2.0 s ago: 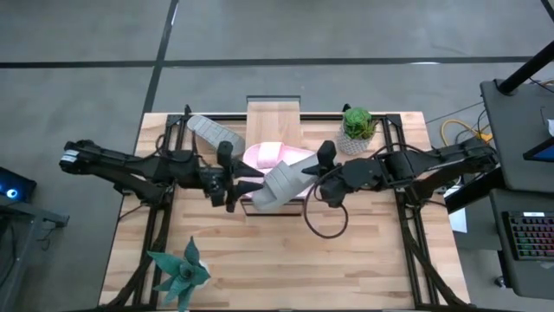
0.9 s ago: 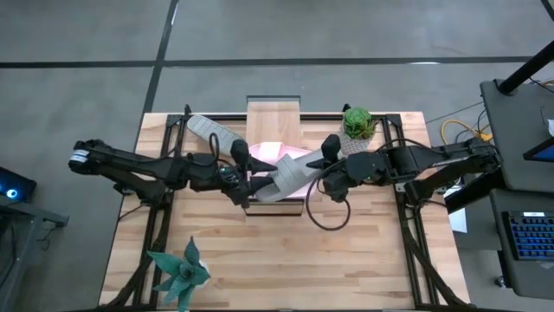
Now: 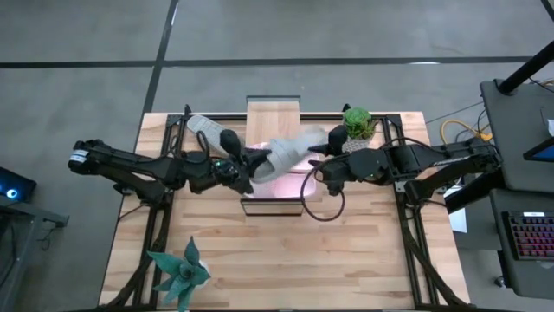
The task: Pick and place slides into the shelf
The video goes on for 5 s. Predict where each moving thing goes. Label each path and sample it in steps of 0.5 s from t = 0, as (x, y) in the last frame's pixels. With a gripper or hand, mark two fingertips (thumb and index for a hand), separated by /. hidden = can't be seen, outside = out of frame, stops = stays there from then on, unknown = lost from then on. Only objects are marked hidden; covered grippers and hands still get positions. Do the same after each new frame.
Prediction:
gray slide sandal: (288, 153) (285, 145) (284, 142) (284, 142) (284, 141) (284, 139) (288, 148) (293, 164) (293, 168) (294, 172) (291, 167)
robot's left gripper: (271, 150)/(271, 150) (265, 139)/(265, 139) (268, 137)/(268, 137) (268, 137)/(268, 137) (268, 137)/(268, 137) (268, 137)/(269, 140) (242, 128)/(248, 141) (243, 152)/(247, 167) (260, 154)/(264, 168) (272, 156)/(275, 169) (275, 157)/(275, 159)
robot's right gripper: (309, 160)/(309, 150) (301, 166)/(300, 152) (278, 171)/(276, 159) (270, 166)/(268, 155) (269, 161)/(268, 155) (270, 159)/(269, 157) (282, 161)/(282, 160) (310, 185)/(310, 183) (313, 190)/(313, 188) stops

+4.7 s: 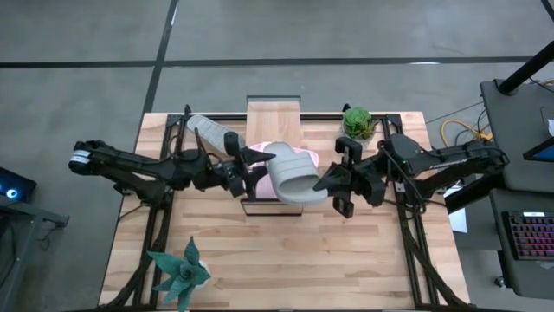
gray slide sandal: (294, 174) (288, 162) (282, 150) (279, 144) (279, 144) (276, 143) (276, 139) (278, 128) (278, 122) (279, 128) (276, 139)
robot's left gripper: (275, 156)/(278, 164) (268, 146)/(269, 147) (251, 132)/(251, 134) (258, 137)/(258, 138) (258, 137)/(259, 138) (259, 138)/(259, 139) (250, 140)/(254, 153) (231, 134)/(237, 148) (232, 140)/(237, 154) (234, 140)/(239, 153) (238, 138)/(243, 151)
robot's right gripper: (315, 192)/(315, 190) (307, 175)/(308, 166) (313, 169)/(312, 153) (303, 166)/(301, 151) (291, 154)/(288, 143) (288, 149)/(288, 148) (289, 141)/(289, 141) (284, 124)/(284, 124) (285, 118)/(285, 118) (291, 121)/(291, 121) (302, 131)/(302, 131)

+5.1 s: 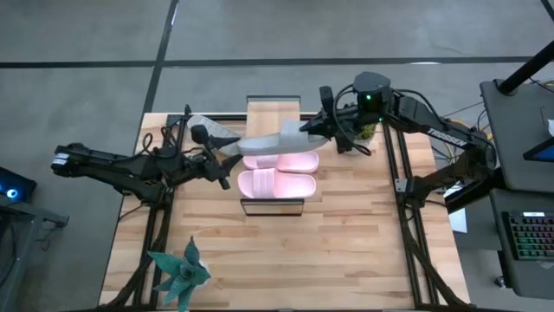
gray slide sandal: (275, 141) (275, 144) (272, 136) (271, 134) (270, 130) (269, 125) (268, 123) (270, 124) (271, 125) (274, 126) (277, 118)
robot's left gripper: (240, 139)/(245, 151) (250, 147)/(252, 151) (244, 140)/(245, 142) (243, 138)/(244, 140) (242, 135)/(243, 137) (243, 136)/(244, 137) (242, 134)/(243, 136) (243, 134)/(244, 136) (245, 136)/(245, 137) (245, 137)/(246, 138) (236, 128)/(242, 137)
robot's right gripper: (301, 132)/(301, 132) (298, 131)/(298, 131) (301, 109)/(301, 105) (315, 123)/(313, 112) (313, 139)/(308, 126) (307, 130)/(304, 118) (307, 130)/(303, 115) (306, 126)/(303, 111) (303, 128)/(299, 114) (300, 121)/(300, 120) (299, 113)/(298, 112)

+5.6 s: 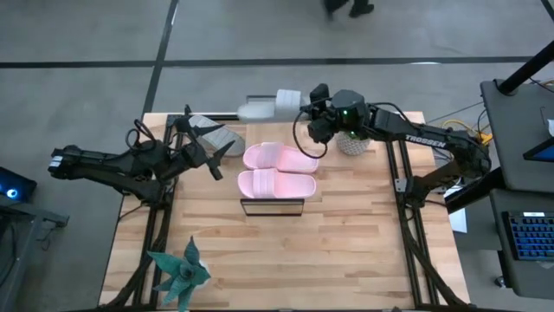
gray slide sandal: (280, 108) (285, 117) (285, 121) (287, 124) stops
robot's right gripper: (301, 109)/(300, 108) (308, 123)/(308, 122) (305, 122)/(304, 121) (305, 127)/(305, 126) (306, 133)/(306, 131) (308, 138)/(307, 131) (310, 141)/(308, 129) (310, 140)/(308, 128) (310, 136)/(308, 123) (311, 132)/(307, 120) (304, 129)/(301, 119)

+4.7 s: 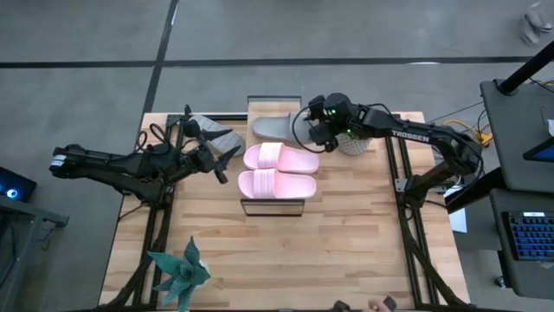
human hand: (364, 310)/(370, 302) (359, 309)/(365, 301) (353, 309)/(358, 301) (351, 309)/(356, 301) (354, 309)/(359, 302) outside outside outside outside outside outside
robot's left gripper: (232, 130)/(239, 145) (232, 131)/(239, 145) (232, 131)/(239, 145) (232, 131)/(239, 145) (232, 131)/(239, 145) (232, 131)/(239, 145) (230, 130)/(237, 143) (216, 121)/(222, 134) (215, 126)/(214, 139) (200, 132)/(197, 143) (203, 132)/(202, 144)
robot's right gripper: (308, 131)/(304, 120) (304, 127)/(302, 121) (299, 127)/(298, 127) (300, 132)/(300, 132) (301, 133)/(299, 130) (304, 132)/(301, 122) (309, 114)/(310, 103) (314, 101)/(318, 90) (315, 106)/(318, 95) (315, 110)/(318, 100) (315, 111)/(318, 100)

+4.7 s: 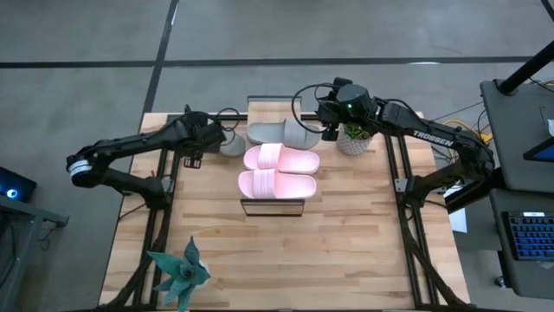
gray slide sandal: (216, 136) (216, 136) (216, 136) (216, 137) (213, 132) (208, 127) (203, 121) (207, 107) (223, 116) (237, 117) (248, 119)
robot's left gripper: (199, 131)/(197, 143) (204, 137)/(201, 148) (207, 136)/(206, 147) (207, 134)/(205, 145) (208, 130)/(207, 140) (208, 129)/(208, 132) (196, 122)/(195, 125) (200, 105)/(202, 109) (227, 119)/(228, 122) (238, 119)/(238, 122) (244, 117)/(244, 121)
robot's right gripper: (315, 110)/(318, 100) (315, 111)/(318, 101) (316, 112)/(318, 102) (315, 113)/(317, 103) (314, 112)/(316, 102) (315, 112)/(316, 103) (314, 111)/(316, 102) (312, 111)/(313, 103) (296, 138)/(293, 128) (286, 124)/(285, 106) (285, 119)/(285, 99)

